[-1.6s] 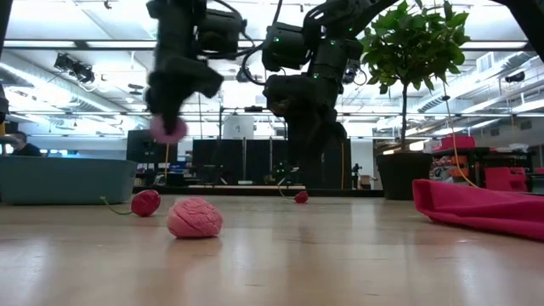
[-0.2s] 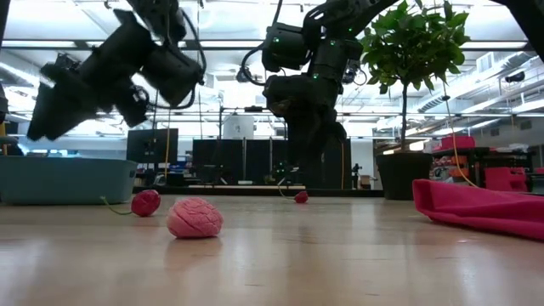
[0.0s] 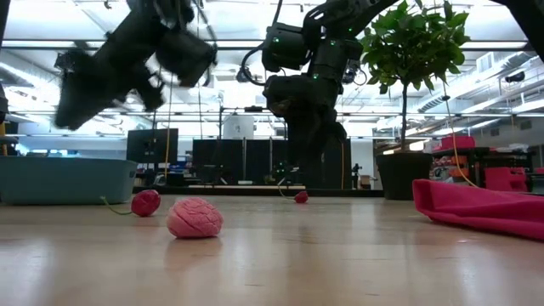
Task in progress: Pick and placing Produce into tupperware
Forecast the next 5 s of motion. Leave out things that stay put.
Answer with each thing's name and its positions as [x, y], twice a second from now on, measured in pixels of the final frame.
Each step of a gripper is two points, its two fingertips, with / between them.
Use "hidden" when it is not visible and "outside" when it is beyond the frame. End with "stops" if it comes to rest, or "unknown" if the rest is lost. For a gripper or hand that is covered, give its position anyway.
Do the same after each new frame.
red cherry with stem: [300, 196] [300, 196] [300, 196] [300, 196] [300, 196] [287, 192] [227, 140] [149, 62] [116, 86] [113, 127] [122, 155]
robot's left gripper: [68, 128]/[54, 126] [166, 89]/[167, 77] [192, 88]/[197, 73] [198, 87]/[205, 72] [198, 87]/[205, 72] [198, 87]/[205, 72] [167, 71]/[172, 57] outside outside stops
robot's right gripper: [291, 166]/[300, 173] [304, 165]/[313, 168] [279, 160]/[288, 164] [275, 177]/[285, 180] [276, 201]/[287, 201] [280, 201]/[280, 201] [198, 143]/[198, 143] [142, 16]/[142, 16] [102, 64]/[102, 64] [99, 134]/[99, 134] [104, 142]/[105, 143]

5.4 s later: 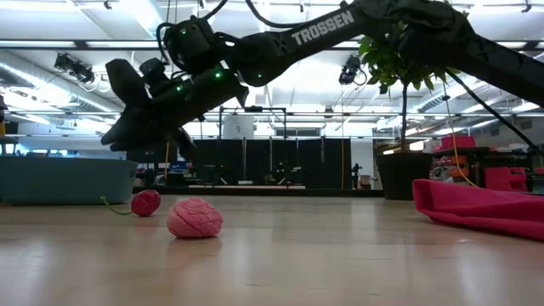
robot's left gripper: outside outside [162, 36]/[169, 18] [145, 112]/[155, 84] [136, 123]/[135, 76] [146, 131]/[147, 96] [113, 175]/[104, 159] [102, 212]/[89, 211] [98, 213]/[92, 213] [95, 213]/[94, 213] [102, 214]/[86, 212]
robot's right gripper: [100, 139]/[108, 145] [100, 49]/[106, 71] outside outside outside outside outside outside outside stops

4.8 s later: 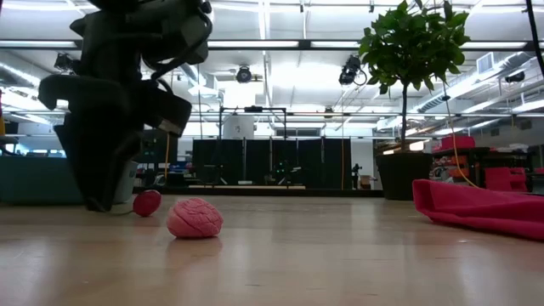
red cherry with stem: [145, 203] [146, 203] [143, 203] [143, 203] [143, 203] [144, 202] [138, 161] [128, 143] [124, 142] [109, 145] [94, 155]
robot's left gripper: [99, 213]/[90, 212] [104, 209]/[90, 206] [53, 208]/[30, 202] [97, 212]/[95, 200] [103, 223]/[107, 217] [103, 223]/[103, 223] [115, 172]/[115, 172] [83, 136]/[83, 136] [103, 141]/[103, 141] [78, 128]/[78, 128] [56, 149]/[56, 149]

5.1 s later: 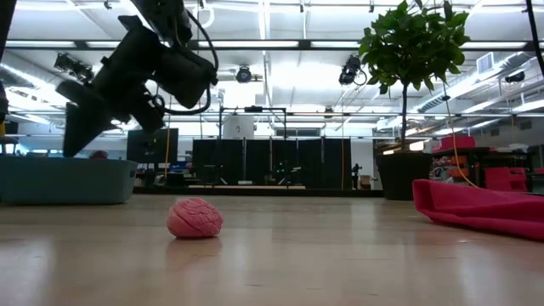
pink textured lychee: [195, 218] [195, 218] [195, 218] [195, 218] [195, 218] [195, 218] [195, 218] [195, 218] [199, 212] [182, 85] [135, 96]
blue tupperware container: [66, 180] [79, 180] stops
robot's left gripper: [65, 154]/[64, 154] [79, 158]/[75, 159] [105, 123]/[102, 123] [189, 66]/[190, 62] [213, 27]/[216, 22] [220, 25]/[224, 20] [221, 25]/[225, 19] [217, 26]/[220, 21] [191, 3]/outside outside outside
robot's right gripper: outside outside outside outside/[276, 6] [292, 52]/[269, 79] [236, 81]/[209, 116] [242, 234]/[213, 236] [221, 252]/[207, 245] [210, 240]/[208, 241] [186, 96]/[189, 106] [109, 63]/[118, 74]

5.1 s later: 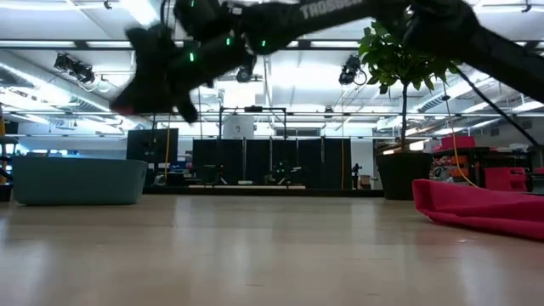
robot's right gripper: [108, 93]/[118, 103] [113, 142]/[128, 150] [170, 2]/[181, 25] outside outside outside outside outside outside outside outside/[422, 20]

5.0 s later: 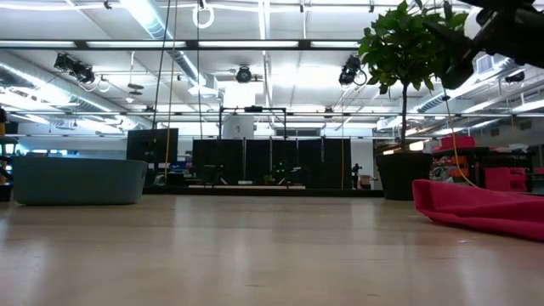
robot's left gripper: outside [99, 30]/[101, 24] [137, 69]/[139, 63] [146, 105]/[148, 99] [145, 107]/[148, 102] [145, 104]/[148, 99] [146, 102]/[148, 97] [148, 85]/[147, 78] [137, 75]/[133, 66] stops
robot's right gripper: outside/[422, 20] outside/[420, 24] [421, 40]/[411, 67] [421, 44]/[411, 70] [418, 86]/[414, 109] [420, 97]/[416, 117] [420, 97]/[416, 117] [421, 91]/[416, 112] [423, 80]/[417, 102] stops

